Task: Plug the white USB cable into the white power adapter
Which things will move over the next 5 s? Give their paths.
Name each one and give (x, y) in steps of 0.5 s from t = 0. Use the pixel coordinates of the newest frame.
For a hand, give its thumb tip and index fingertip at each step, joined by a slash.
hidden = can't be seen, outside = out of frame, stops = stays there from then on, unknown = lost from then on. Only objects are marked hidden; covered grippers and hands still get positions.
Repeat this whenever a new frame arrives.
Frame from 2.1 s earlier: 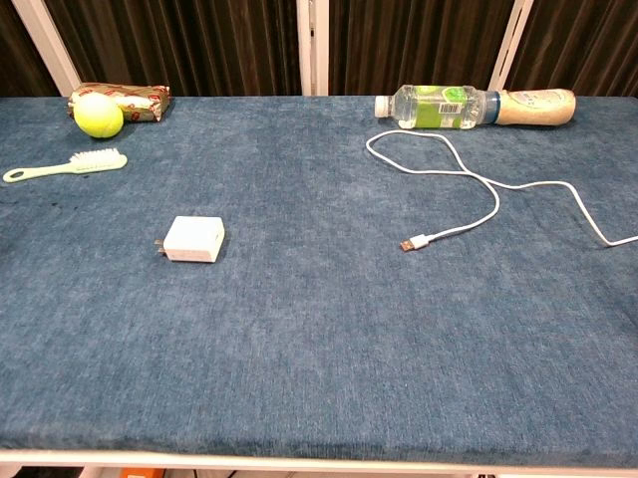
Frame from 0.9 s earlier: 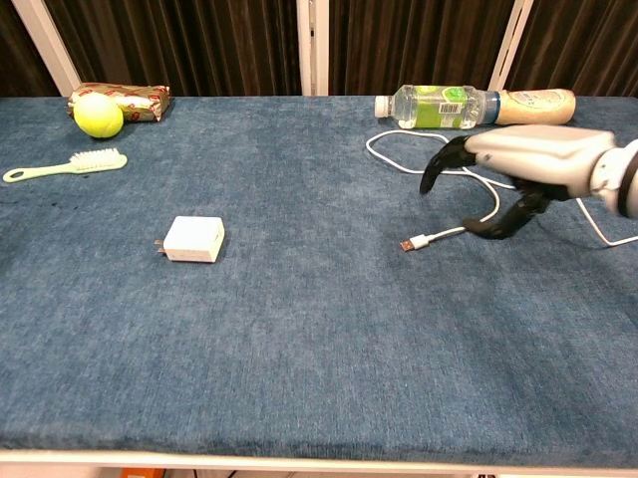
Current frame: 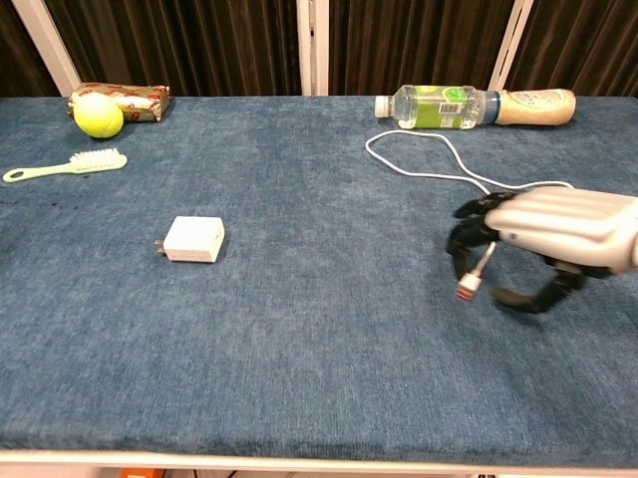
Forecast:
white USB cable: (488, 186) (490, 188) (490, 188) (490, 188) (488, 185) (491, 182) (480, 171) (491, 163) stops
left robot hand: outside outside outside outside outside outside (80, 226)/(164, 122) (160, 259)/(223, 200) (172, 263)/(218, 219) (178, 259)/(215, 221) (189, 247)/(216, 208)
right robot hand: (493, 294)/(463, 278) (513, 288)/(475, 260) (485, 287)/(466, 279) (483, 286)/(470, 280) (478, 272)/(467, 268) (494, 223)/(486, 214) (522, 155)/(512, 142) (565, 112)/(553, 98) (573, 122)/(562, 108) (577, 128)/(566, 114) (556, 132)/(547, 120)

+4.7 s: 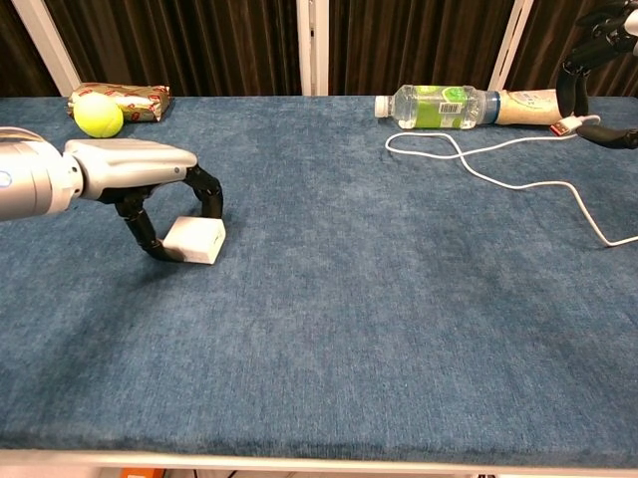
white USB cable: (495, 166) (488, 169) (476, 169) (464, 168) (458, 164) stops
white power adapter: (193, 240) (203, 220) (211, 182) (221, 151) (239, 149) (252, 150) (261, 151) (266, 153) stops
left robot hand: (180, 258)/(214, 221) (194, 240)/(216, 199) (207, 200)/(218, 159) (221, 168)/(224, 127) (240, 169)/(245, 126) (252, 170)/(256, 126) (262, 171)/(264, 127) (267, 172)/(268, 129) stops
right robot hand: (578, 129)/(567, 116) (541, 134)/(533, 122) (431, 143)/(423, 131) (338, 149)/(329, 136) (315, 146)/(309, 133) (308, 147)/(303, 134) (306, 149)/(301, 136) (307, 151)/(301, 138) (306, 152)/(299, 139) stops

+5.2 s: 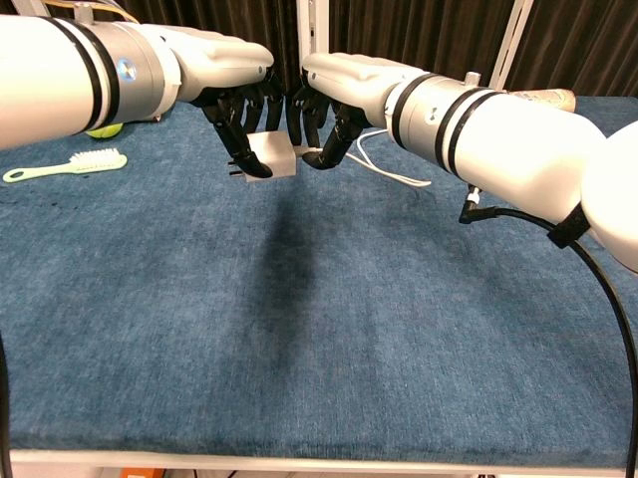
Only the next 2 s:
white USB cable: (453, 165) (452, 165) (452, 165) (452, 164) (435, 173)
white power adapter: (268, 156) (265, 152) (264, 153) (263, 155) (230, 166)
left robot hand: (270, 174)/(270, 133) (267, 170)/(267, 130) (266, 173)/(268, 131) (265, 175)/(267, 133) (224, 185)/(240, 145)
right robot hand: (303, 157)/(296, 144) (315, 155)/(308, 143) (315, 153)/(311, 143) (313, 153)/(309, 144) (397, 140)/(371, 70)

